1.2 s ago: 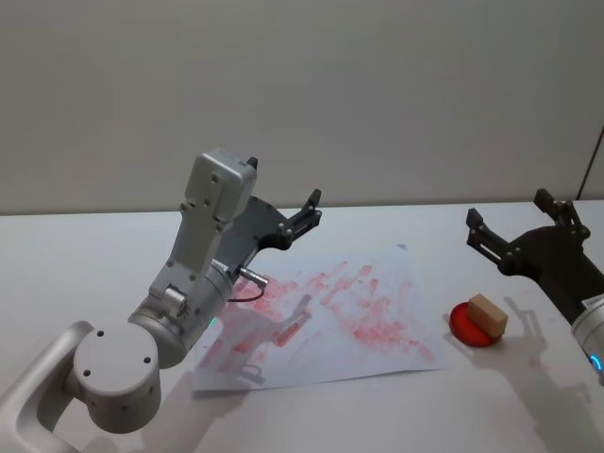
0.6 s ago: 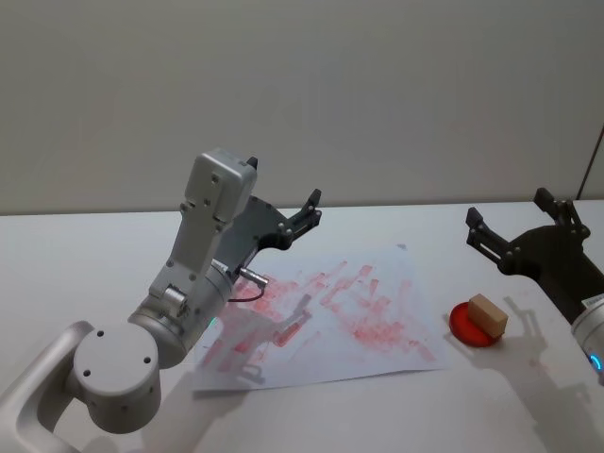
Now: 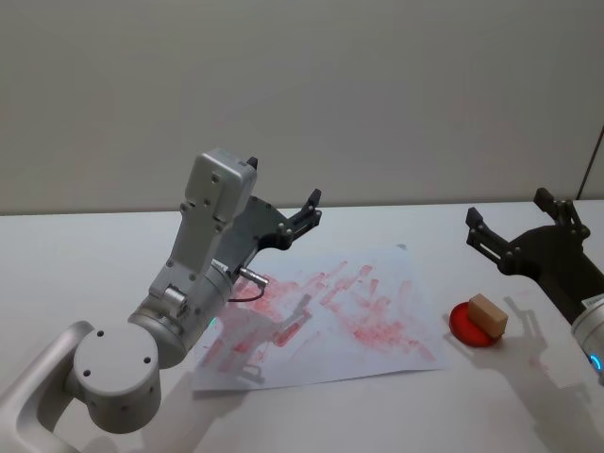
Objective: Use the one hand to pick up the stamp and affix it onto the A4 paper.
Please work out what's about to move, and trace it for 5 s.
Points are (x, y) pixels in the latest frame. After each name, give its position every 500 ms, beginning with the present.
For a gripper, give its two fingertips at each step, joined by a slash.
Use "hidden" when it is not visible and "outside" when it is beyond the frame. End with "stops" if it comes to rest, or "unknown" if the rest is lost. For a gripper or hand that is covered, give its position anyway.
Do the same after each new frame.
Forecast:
wooden block stamp: (487, 315) (487, 315) (487, 315) (487, 315) (487, 315) (486, 316) (483, 318) (477, 298) (463, 274) (417, 245) (381, 270)
round red ink pad: (476, 324) (476, 324) (476, 324) (476, 324) (476, 324) (478, 323) (485, 323) (481, 315) (478, 310) stops
robot's right gripper: (471, 216)/(535, 197) (478, 232)/(541, 212) (486, 275)/(547, 255) (471, 306)/(526, 283) (454, 324)/(504, 298) (454, 327)/(493, 306) (465, 323)/(481, 314) (467, 318)/(478, 311) (452, 274)/(464, 266) (397, 247)/(408, 238) (366, 279)/(376, 271)

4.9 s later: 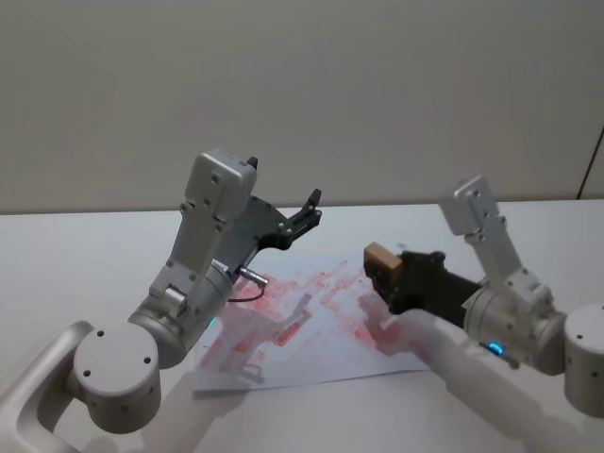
wooden block stamp: (382, 263) (377, 299) (379, 316) (380, 298) (413, 258) (465, 255) (490, 270) (488, 284) (481, 295) (478, 301) (478, 301)
robot's right gripper: (368, 270)/(378, 262) (365, 306)/(374, 298) (367, 321)/(377, 314) (368, 303)/(378, 295) (393, 256)/(404, 249) (457, 258)/(470, 252) (478, 276)/(491, 271) (473, 290)/(485, 285) (465, 298)/(479, 292) (451, 305)/(488, 288) (445, 310)/(494, 287)

